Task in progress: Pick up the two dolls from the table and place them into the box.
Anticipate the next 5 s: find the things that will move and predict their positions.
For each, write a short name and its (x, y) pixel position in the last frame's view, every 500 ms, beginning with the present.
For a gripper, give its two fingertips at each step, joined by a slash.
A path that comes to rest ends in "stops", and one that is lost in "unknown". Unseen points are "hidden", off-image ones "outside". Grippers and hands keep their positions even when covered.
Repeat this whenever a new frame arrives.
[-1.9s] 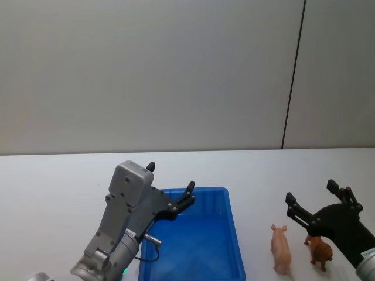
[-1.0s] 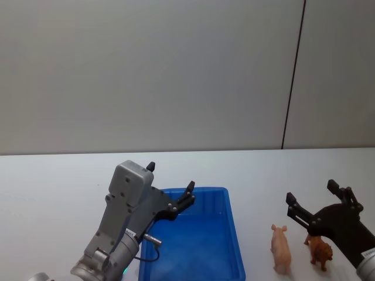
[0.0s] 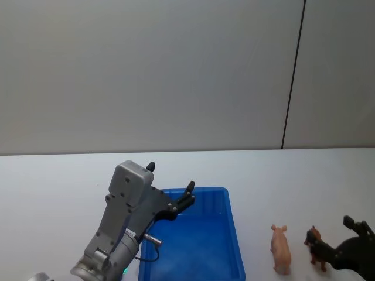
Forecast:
brown toy lion: (319, 247) (319, 247) (319, 247) (315, 234) (290, 205) (251, 196) (197, 233) (188, 243) stops
robot's right gripper: (309, 235)/(344, 220) (310, 254)/(343, 239) (307, 256)/(329, 246) (310, 241)/(324, 235) (292, 210)/(305, 202) (248, 203)/(260, 194) (213, 216)/(230, 202) (221, 217)/(246, 197) (254, 221)/(282, 203) (269, 243)/(298, 227) (268, 259)/(296, 245)

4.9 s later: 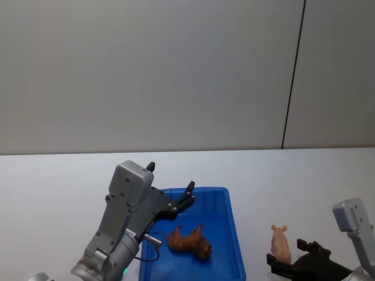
pink toy pig: (281, 249) (279, 244) (278, 231) (264, 209) (226, 215) (207, 226) stops
robot's left gripper: (152, 163)/(190, 182) (152, 163)/(190, 182) (152, 163)/(190, 182) (152, 163)/(190, 182) (152, 163)/(190, 182) (152, 163)/(190, 182) (152, 163)/(190, 182) (151, 164)/(189, 183) (129, 181)/(167, 198) (95, 220)/(133, 234) (78, 253)/(116, 265)
robot's right gripper: (269, 258)/(297, 243) (268, 256)/(287, 248) (273, 245)/(284, 240) (262, 218)/(273, 212) (227, 207)/(238, 200) (204, 208)/(228, 193) (234, 210)/(260, 191) (259, 217)/(286, 197) (267, 219)/(293, 199) (269, 219)/(296, 200) (270, 220)/(296, 200)

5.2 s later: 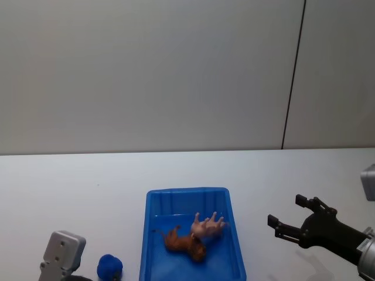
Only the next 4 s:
round blue toy figure: (110, 268) (104, 267) (104, 265) (105, 265) (106, 250) (108, 231) (120, 227) (147, 243) (174, 258)
robot's left gripper: (78, 259)/(116, 271) (85, 263)/(122, 276) (92, 259)/(127, 273) (96, 259)/(119, 269) (99, 261)/(111, 266) (98, 241)/(107, 245) (115, 206)/(121, 209) (149, 191)/(164, 200) (165, 176)/(196, 197)

